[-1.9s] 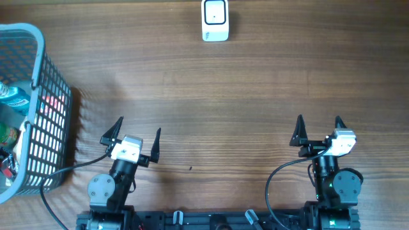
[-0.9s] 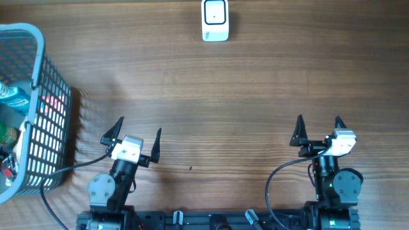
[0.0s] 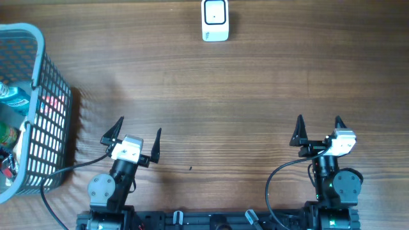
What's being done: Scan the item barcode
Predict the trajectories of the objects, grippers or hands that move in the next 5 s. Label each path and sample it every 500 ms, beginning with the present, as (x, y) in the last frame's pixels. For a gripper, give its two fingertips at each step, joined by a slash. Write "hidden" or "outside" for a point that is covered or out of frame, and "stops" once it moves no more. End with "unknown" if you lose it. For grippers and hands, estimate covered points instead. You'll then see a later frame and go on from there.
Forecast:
blue mouthwash bottle: (13, 98) (13, 98) (13, 98) hidden hidden hidden (13, 98) (13, 97) (13, 97) (38, 85) (101, 55)
robot's left gripper: (124, 119)/(158, 129) (124, 119)/(158, 129) (124, 119)/(158, 129) (131, 117)/(160, 125) (91, 59)/(129, 52) outside outside (3, 104)/(14, 79) (6, 99)/(11, 88) outside (61, 19)/(66, 7)

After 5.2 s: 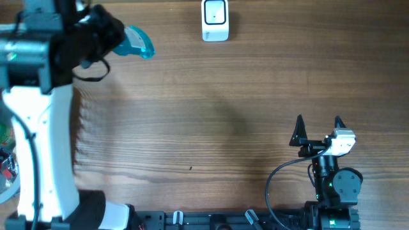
blue mouthwash bottle: (130, 42) (170, 70) (171, 87) stops
jar with green lid: (5, 135) (5, 135) (5, 135) (5, 135) (5, 135) (5, 135) (5, 135) (8, 132) (8, 132) (8, 131) (5, 125)
robot's left gripper: (110, 37)/(120, 28) (166, 58)/(177, 55) (161, 76)/(177, 74) (151, 74)/(180, 69) outside outside outside outside outside outside/(0, 114) outside

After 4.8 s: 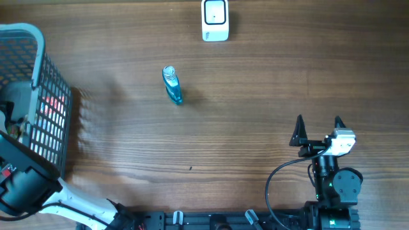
jar with green lid: (8, 131) (3, 119) (3, 88) (69, 51) (188, 69) (219, 82) (222, 86) stops
robot's left gripper: outside outside outside (45, 54)/(49, 35) (180, 64)/(204, 61) (208, 75)/(231, 75) (182, 57)/(219, 55) outside outside/(18, 119) outside/(11, 152) (1, 175)/(16, 158)

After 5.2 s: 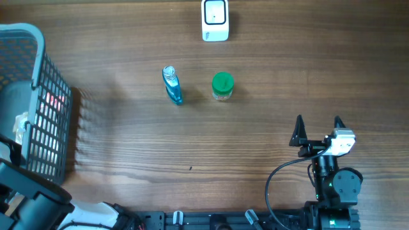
black and red snack packet: hidden hidden hidden (181, 78) (183, 87) (188, 103) (190, 112) stops
small red and white pack: (54, 102) (54, 93) hidden hidden hidden hidden (54, 93) stops
robot's left gripper: (5, 171)/(11, 165) (6, 145)/(6, 145) outside (138, 62)/(138, 62) (198, 107)/(198, 107) (196, 109)/(198, 110) (177, 67)/(216, 86) outside outside/(13, 83) (20, 125)/(47, 108) (26, 138)/(56, 123)

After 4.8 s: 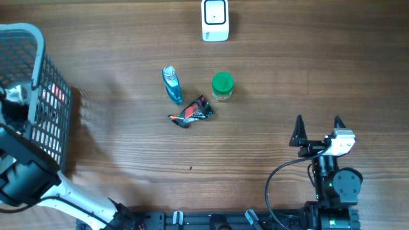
white pouch: (31, 135) (27, 131) (18, 108) (35, 77) (186, 65) (233, 94) (265, 116) (264, 119) (264, 119) (272, 130) (272, 130)
robot's left gripper: (26, 132)/(55, 117) (34, 132)/(38, 130) (16, 102)/(16, 102) outside (207, 82)/(208, 82) (249, 99)/(249, 99) (270, 121)/(270, 121) (268, 121)/(268, 121) (272, 116)/(272, 116) (265, 118)/(278, 113) (193, 22)/(228, 24)

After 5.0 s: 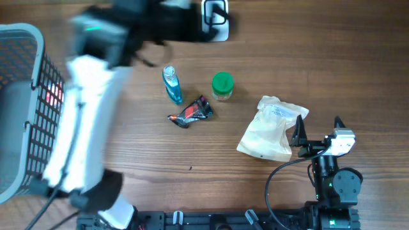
small red and white pack: (54, 93) (54, 93) (55, 94) (56, 97) hidden hidden hidden (15, 42) (209, 93) hidden (206, 131)
robot's left gripper: (193, 22)/(228, 24) outside (16, 95)/(46, 80) (31, 98)/(58, 85) (28, 115)/(53, 97) (28, 116)/(43, 102) (21, 107)/(30, 97) (25, 59)/(43, 50) (192, 103)/(206, 108) (209, 135)/(224, 128) (207, 123)/(241, 117)

